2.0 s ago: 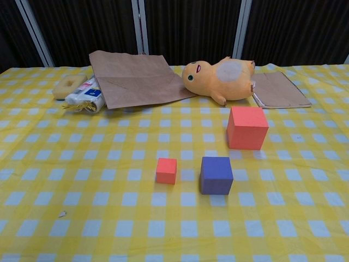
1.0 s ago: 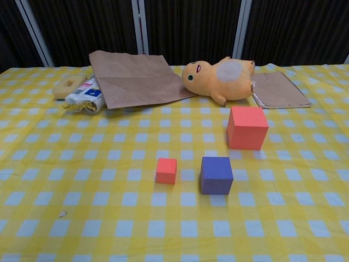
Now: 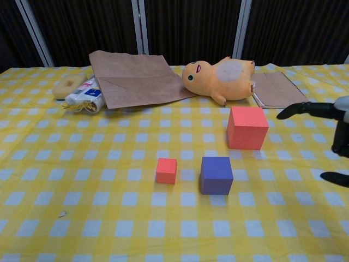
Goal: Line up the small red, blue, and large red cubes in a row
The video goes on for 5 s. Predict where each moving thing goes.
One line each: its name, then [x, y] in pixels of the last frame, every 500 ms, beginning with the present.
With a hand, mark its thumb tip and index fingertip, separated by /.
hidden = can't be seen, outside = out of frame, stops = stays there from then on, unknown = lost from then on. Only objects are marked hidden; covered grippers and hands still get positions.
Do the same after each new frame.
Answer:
blue cube: [216, 175] [216, 175] [216, 175] [216, 175] [217, 176] [205, 149] [201, 127] [211, 126] [216, 126] [215, 129] [215, 129]
five-fingered robot hand: [321, 175]/[278, 117] [240, 225]/[206, 171] [220, 201]/[197, 150] [227, 198]/[207, 151] [220, 185]/[212, 158] [208, 156]/[202, 130] [202, 133]/[199, 111] [213, 131]/[209, 110] [217, 132]/[211, 110] [214, 139]/[205, 108] [200, 133]/[189, 97]

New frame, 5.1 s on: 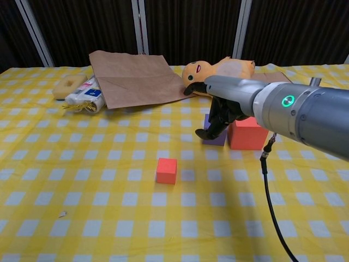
small red cube: [166, 171] [166, 171] [166, 171] [165, 174] [162, 182] [166, 180] [180, 145] [190, 124] [190, 128] [189, 132] [189, 132]
five-fingered robot hand: [196, 132]/[185, 94] [184, 165]/[171, 127] [175, 189]/[166, 155] [175, 192]/[167, 162] [167, 199]/[161, 170] [169, 187]/[165, 168] [181, 152]/[179, 134] [191, 130]/[191, 115] [192, 128]/[190, 116] [187, 131]/[184, 113] [180, 148]/[176, 121]

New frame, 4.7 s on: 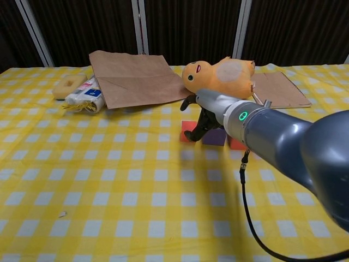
small red cube: [189, 132] [189, 132] [189, 132] [194, 131] [199, 132] [201, 132] [202, 132] [207, 132] [211, 132] stops
blue cube: [215, 129] [215, 129] [215, 129] [217, 129] [220, 129] [222, 129] [222, 129] [227, 130] [233, 130] [236, 130] [236, 130]
large red cube: [249, 128] [249, 128] [249, 128] [249, 128] [250, 128] [251, 128] [251, 128] [256, 128] [262, 128] [265, 128] [265, 128]
five-fingered robot hand: [185, 133]/[182, 110] [177, 158]/[172, 128] [173, 166]/[168, 133] [182, 167]/[178, 135] [190, 169]/[186, 136] [188, 171]/[185, 137] [185, 169]/[184, 137] [193, 164]/[192, 132] [194, 165]/[192, 132] [195, 154]/[191, 117] [255, 130]/[240, 84]

